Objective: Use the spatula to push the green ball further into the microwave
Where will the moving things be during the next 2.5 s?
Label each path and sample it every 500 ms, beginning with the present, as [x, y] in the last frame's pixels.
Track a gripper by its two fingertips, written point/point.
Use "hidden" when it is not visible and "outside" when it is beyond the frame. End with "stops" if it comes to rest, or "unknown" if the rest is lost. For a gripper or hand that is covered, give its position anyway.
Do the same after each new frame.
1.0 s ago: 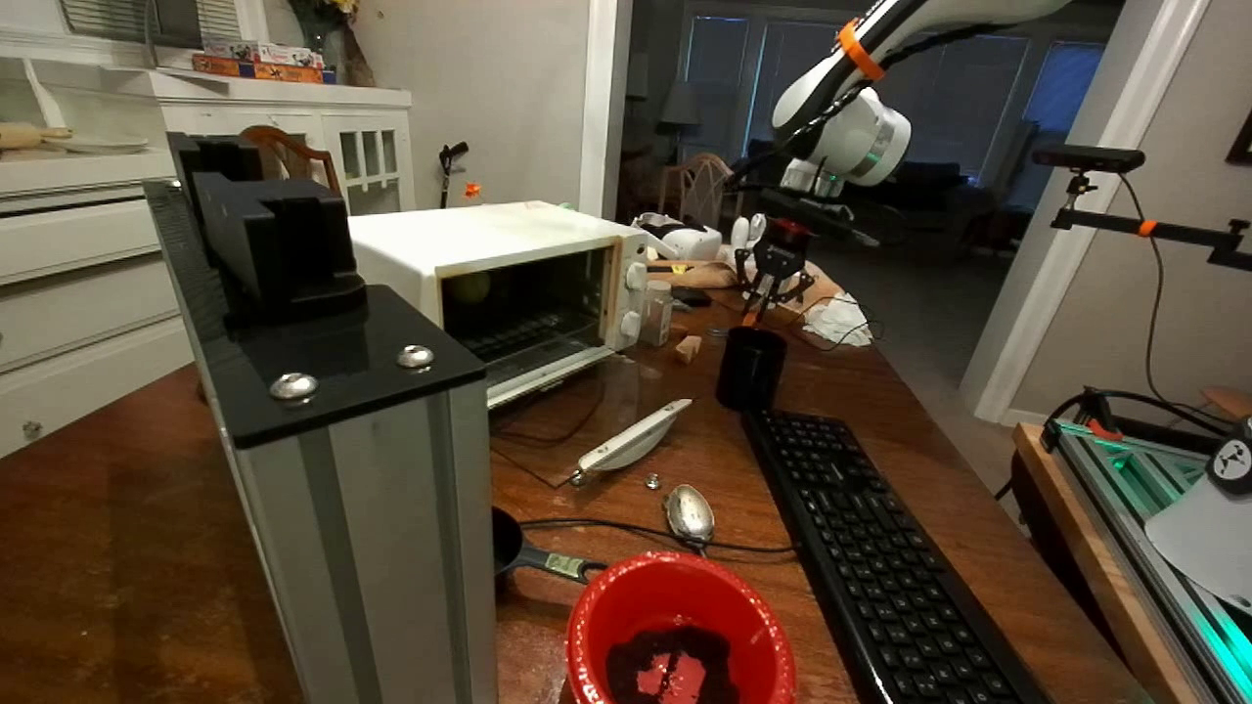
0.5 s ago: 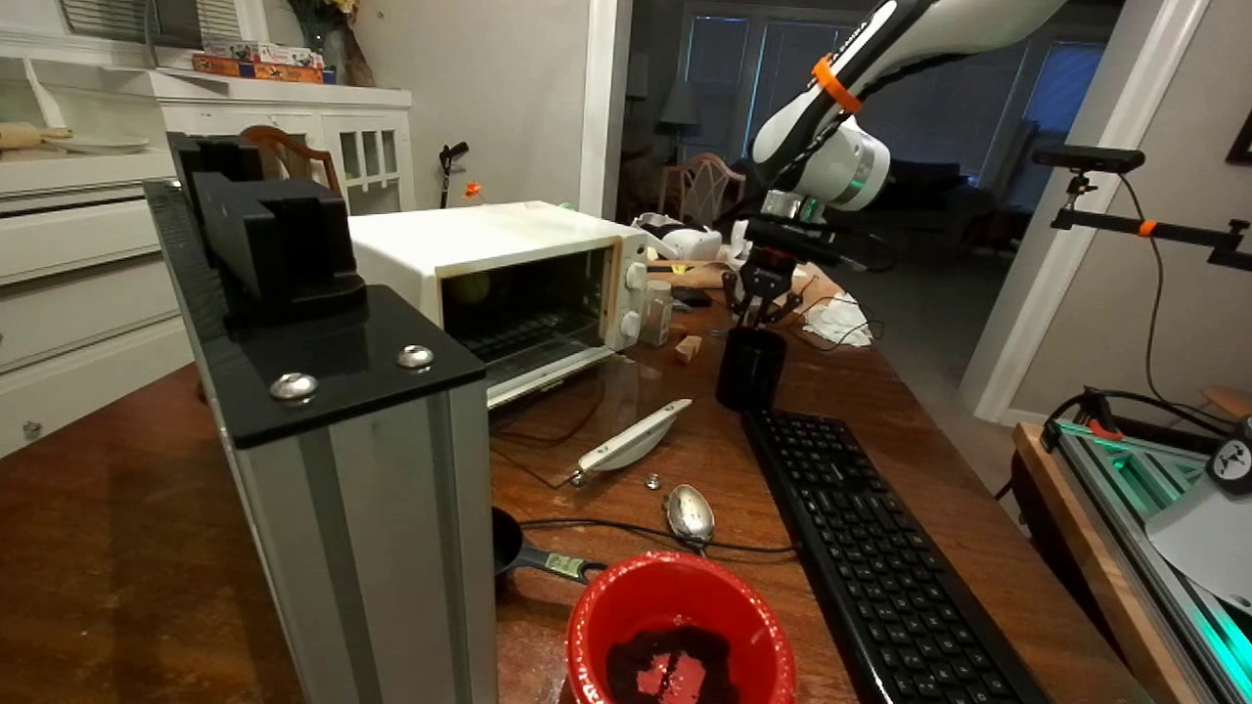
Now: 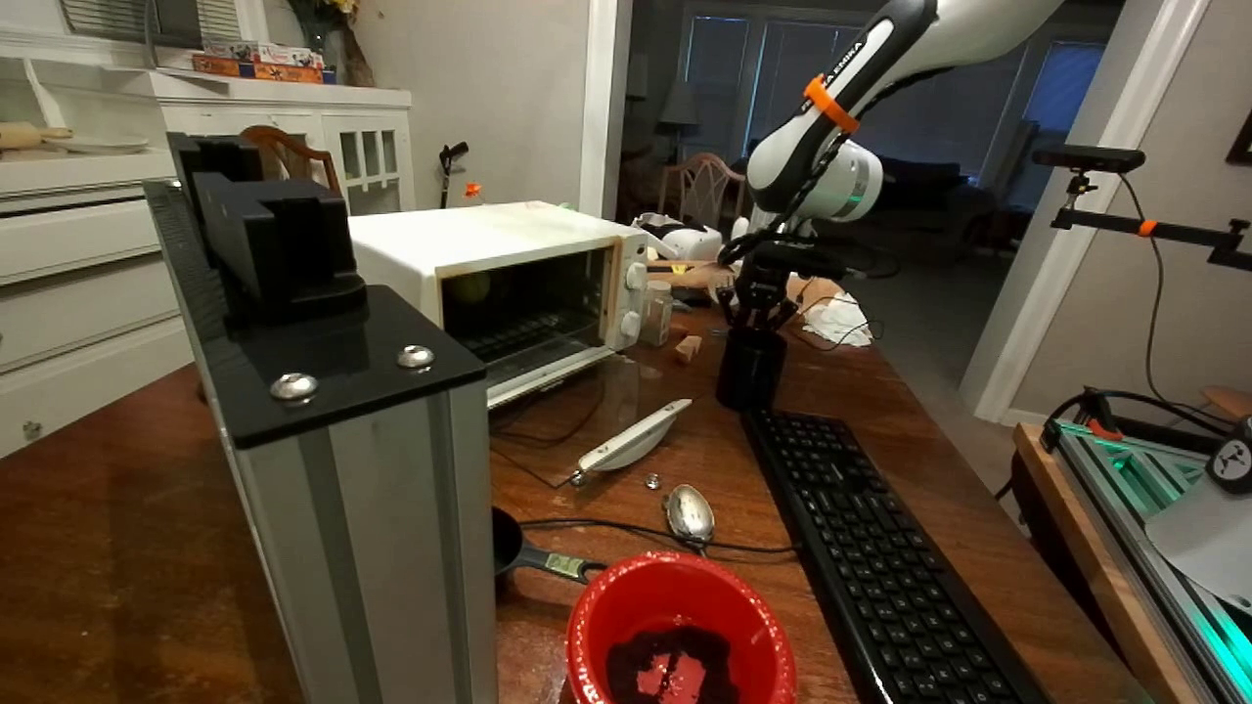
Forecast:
gripper: [748, 352]/[737, 350] [744, 358]/[733, 357] [742, 359]/[732, 359] [747, 360]/[725, 358] [761, 334]/[713, 327] [785, 286]/[732, 276]

